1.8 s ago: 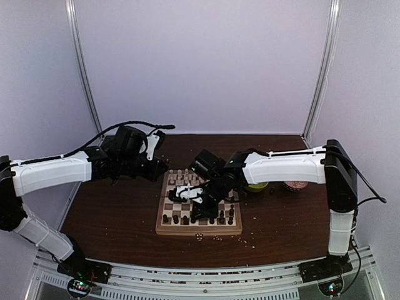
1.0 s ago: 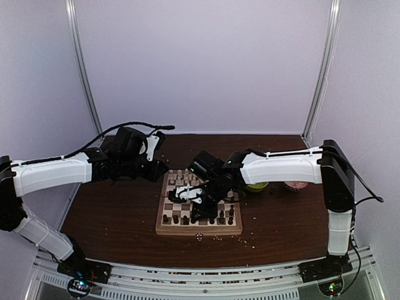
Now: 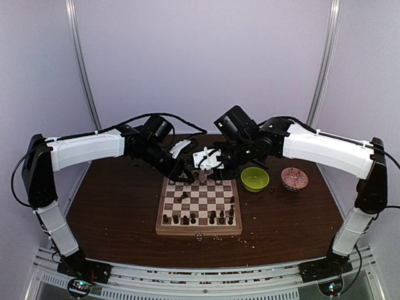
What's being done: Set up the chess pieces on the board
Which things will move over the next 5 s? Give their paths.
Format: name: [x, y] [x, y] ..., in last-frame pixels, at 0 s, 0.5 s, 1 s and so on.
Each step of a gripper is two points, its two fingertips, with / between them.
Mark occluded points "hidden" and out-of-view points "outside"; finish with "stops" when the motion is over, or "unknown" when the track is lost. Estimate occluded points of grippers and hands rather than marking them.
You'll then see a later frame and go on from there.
black chess king: [194, 176] hidden hidden [190, 171] [198, 163] [203, 159] [202, 160] [202, 180] [204, 214] stops
left gripper: [193, 182]/[194, 179] [188, 187]/[189, 184] [188, 186]/[189, 182] [190, 176]/[190, 172] [199, 168]/[199, 165] [205, 163]/[205, 160] [205, 163]/[205, 160] [205, 181]/[206, 179] [204, 214]/[208, 211] [204, 216]/[208, 214] [203, 217]/[208, 214]
right gripper: [208, 179]/[208, 174] [204, 190]/[203, 184] [202, 190]/[202, 185] [204, 180]/[204, 174] [205, 174]/[205, 169] [208, 172]/[209, 166] [217, 176]/[217, 170] [229, 176]/[230, 169] [244, 173]/[245, 166] [244, 175]/[244, 168] [244, 176]/[244, 169]

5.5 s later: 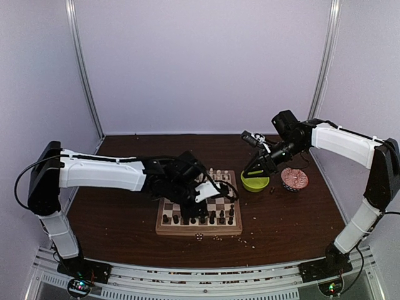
left gripper: [202, 217]/[208, 214] [186, 205]/[191, 201] [180, 204]/[185, 198] [180, 203]/[184, 198] [179, 202]/[183, 198] [179, 201]/[182, 199] [164, 200]/[166, 197] [148, 201]/[150, 198] stops
right gripper: [244, 178]/[244, 171] [244, 179]/[244, 173] [244, 180]/[244, 174] [243, 180]/[243, 174] [236, 188]/[235, 181] [225, 199]/[225, 190] [204, 197]/[203, 188] [188, 194]/[188, 187] [186, 197]/[186, 191] stops

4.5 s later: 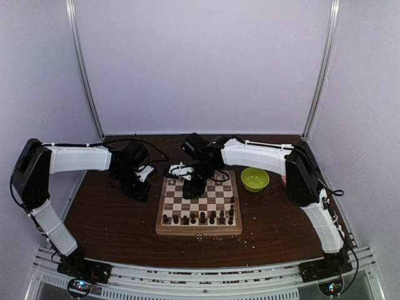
black pawn: [186, 194] [186, 193] [201, 195] [209, 200] [205, 207] [204, 211] stops
left gripper: [146, 201]/[148, 199] [146, 201]/[148, 199] [146, 201]/[149, 199] [146, 201]/[149, 199] [147, 201]/[149, 198] [147, 201]/[149, 198] [147, 201]/[149, 198] [163, 186]/[165, 184] [176, 182]/[178, 179] [173, 184]/[175, 180] [173, 184]/[175, 181]
right gripper: [185, 198]/[184, 194] [184, 197]/[184, 193] [199, 199]/[199, 195] [208, 203]/[208, 199] [204, 210]/[204, 206] [203, 214]/[203, 211] [203, 216]/[202, 211] [202, 190]/[202, 186] [194, 183]/[194, 178] [188, 189]/[187, 184] [187, 191]/[187, 186]

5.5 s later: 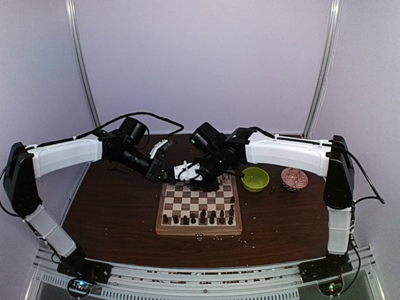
black pawn: [174, 180] [186, 166] [191, 167] [193, 167] [196, 167] [196, 172] [195, 186] [195, 197] [194, 209] [194, 213] [194, 213]
left gripper: [174, 183]/[176, 181] [186, 168]/[186, 165] [191, 167]/[191, 165] [194, 168]/[194, 166] [196, 168]/[196, 166] [196, 172]/[196, 170] [196, 187]/[196, 184] [194, 198]/[196, 196] [193, 210]/[196, 207] [193, 214]/[196, 211] [177, 179]/[180, 176]
right gripper: [190, 189]/[190, 184] [192, 178]/[192, 173] [188, 179]/[189, 174] [190, 178]/[191, 173] [192, 177]/[193, 171] [203, 182]/[203, 175] [219, 182]/[219, 176] [224, 182]/[224, 176] [229, 183]/[230, 176] [232, 184]/[232, 176] [234, 192]/[234, 185]

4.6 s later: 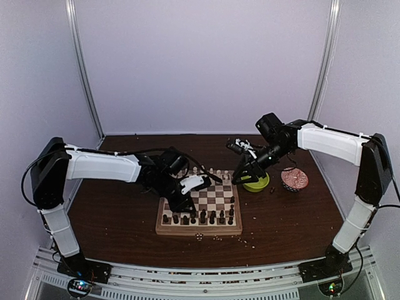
black pawn: [233, 199] [233, 199] [233, 199] [232, 199] [231, 198] [231, 198] [231, 198] [231, 198] [231, 198] [227, 199] [212, 203]
left gripper: [191, 213]/[196, 210] [173, 171]/[176, 168] [162, 140]/[163, 137] [164, 140]/[165, 137] [165, 141]/[166, 137] [165, 141]/[166, 137] [162, 137]/[163, 134] stops
right gripper: [233, 184]/[233, 176] [234, 194]/[235, 187] [233, 203]/[233, 197] [232, 202]/[231, 197] [231, 201]/[230, 196] [224, 193]/[223, 188] [197, 200]/[196, 195] [228, 200]/[225, 194] [229, 199]/[226, 194] [227, 203]/[225, 198] [211, 207]/[209, 202]

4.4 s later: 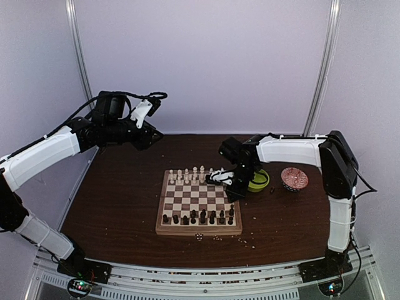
black pawn: [231, 198] [215, 202] [199, 206] [183, 211] stops
left gripper: [162, 137]/[163, 134] [161, 136]/[162, 132] [160, 134]/[161, 131] [159, 133]/[160, 130] [159, 133]/[160, 130] [159, 134]/[161, 131] [171, 149]/[172, 146] [185, 164]/[187, 161] [187, 165]/[189, 162] stops
right gripper: [230, 202]/[228, 197] [214, 206]/[212, 202] [199, 210]/[197, 206] [183, 214]/[181, 210] [184, 212]/[182, 208] [185, 199]/[183, 195] [222, 191]/[221, 186] [236, 207]/[236, 202] [236, 210]/[236, 205] [235, 212]/[235, 207] [233, 214]/[234, 209]

